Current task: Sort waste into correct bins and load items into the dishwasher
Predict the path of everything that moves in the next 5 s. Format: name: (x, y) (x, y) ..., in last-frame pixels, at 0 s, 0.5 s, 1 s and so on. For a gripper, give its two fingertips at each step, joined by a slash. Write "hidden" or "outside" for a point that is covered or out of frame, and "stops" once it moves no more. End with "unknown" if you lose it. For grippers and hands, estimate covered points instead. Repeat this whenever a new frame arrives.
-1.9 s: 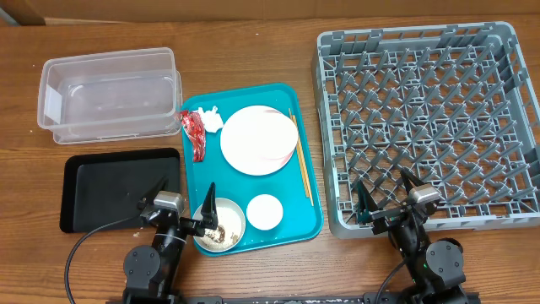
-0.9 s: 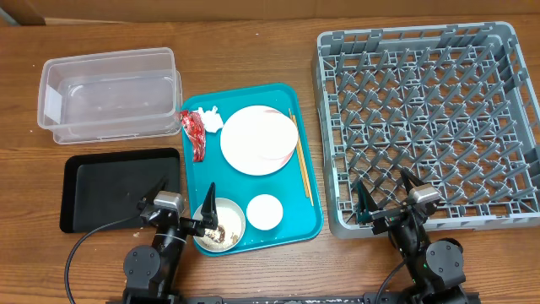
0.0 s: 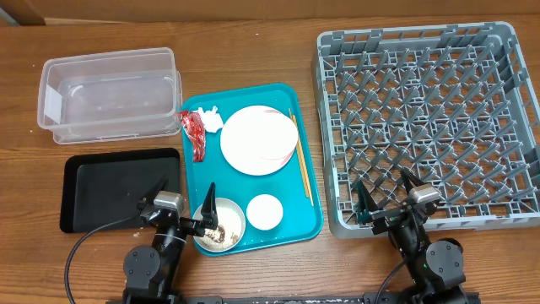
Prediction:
white cup: (265, 212) (265, 212) (265, 212) (265, 212) (265, 212) (265, 212) (265, 212) (265, 212) (265, 220) (275, 172) (279, 140)
robot's left gripper: (169, 177)/(212, 184) (169, 177)/(212, 184) (169, 177)/(212, 184) (172, 173)/(215, 183) (181, 164)/(227, 195) (219, 115)/(252, 148) (233, 192)/(265, 203) (237, 204)/(267, 217) (252, 220)/(252, 220) (273, 169)/(273, 169) (268, 138)/(268, 138)
robot's right gripper: (360, 182)/(401, 169) (357, 183)/(398, 169) (342, 198)/(377, 172) (352, 198)/(391, 181) (380, 192)/(428, 178) (341, 171)/(380, 151) (352, 146)/(394, 151) (354, 145)/(396, 153) (355, 151)/(397, 159) (346, 151)/(385, 154) (311, 163)/(328, 132)

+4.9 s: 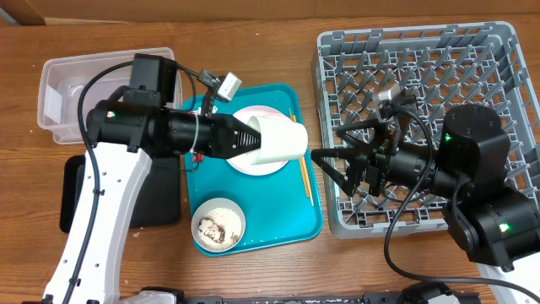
white cup: (279, 140) (278, 140) (292, 141) (309, 142) (370, 166) (363, 179) (356, 179) stops
robot's left gripper: (266, 141)/(266, 141) (272, 138)/(272, 138) (284, 148)/(285, 148) (282, 145)/(287, 150) (261, 143)/(285, 145) (258, 143)/(284, 145) (254, 146)/(282, 147) (226, 147)/(253, 142) (118, 164)/(170, 146) (103, 168)/(156, 145) (109, 161)/(161, 138)
robot's right gripper: (313, 155)/(335, 130) (284, 180)/(291, 146) (277, 175)/(285, 137) (282, 168)/(292, 141) (369, 176)/(398, 180) (352, 173)/(380, 182) (334, 162)/(376, 172) (276, 161)/(310, 154) (271, 156)/(300, 149) (276, 141)/(301, 137) (284, 135)/(304, 135)

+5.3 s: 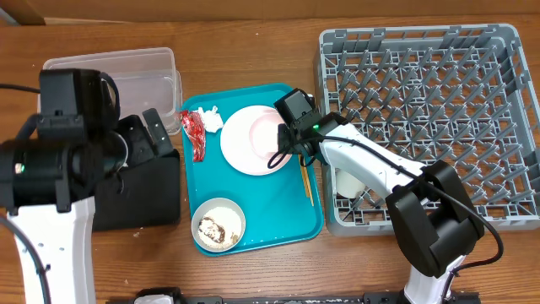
small pink bowl: (273, 135) (273, 135) (313, 107) (419, 76) (493, 94) (488, 99) (483, 96) (477, 90) (467, 93) (447, 107) (435, 119)
robot's left gripper: (115, 156)/(164, 134) (124, 152)/(171, 130) (131, 150)/(176, 130) stops
robot's right gripper: (288, 139)/(298, 139) (294, 143)/(294, 143) (325, 97)/(325, 97) (463, 91)/(464, 91) (506, 110)/(506, 110) (500, 113)/(501, 113) (485, 105)/(485, 105) (489, 99)/(489, 99) (473, 100)/(473, 100) (440, 107)/(457, 106) (367, 105)/(393, 101)

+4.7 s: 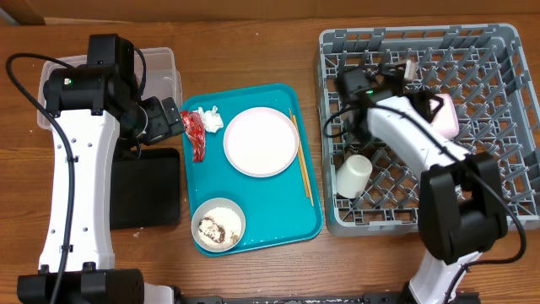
pale pink plate: (261, 142) (261, 142) (261, 142) (261, 142) (254, 151) (249, 150) (288, 97) (406, 52) (428, 49) (431, 54) (430, 56)
robot's right gripper: (419, 106)/(440, 104) (322, 126)/(348, 119) (267, 162)/(289, 156) (263, 164)/(287, 172) (271, 171)/(277, 173) (288, 163)/(288, 163) (323, 112)/(323, 112) (447, 85)/(447, 85) (451, 94)/(452, 94) (452, 76)/(452, 76) (443, 82)/(461, 87)

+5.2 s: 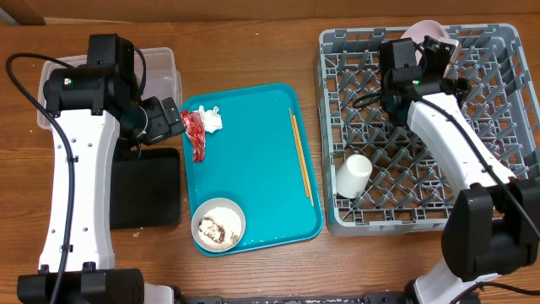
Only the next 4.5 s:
robot's right gripper: (434, 82)/(468, 91) (372, 83)/(408, 87) (295, 149)/(312, 144) (284, 161)/(297, 156) (286, 168)/(299, 163) (291, 160)/(305, 154) (288, 163)/(300, 156) (297, 163)/(307, 158) (288, 162)/(296, 157) (289, 159)/(295, 156)

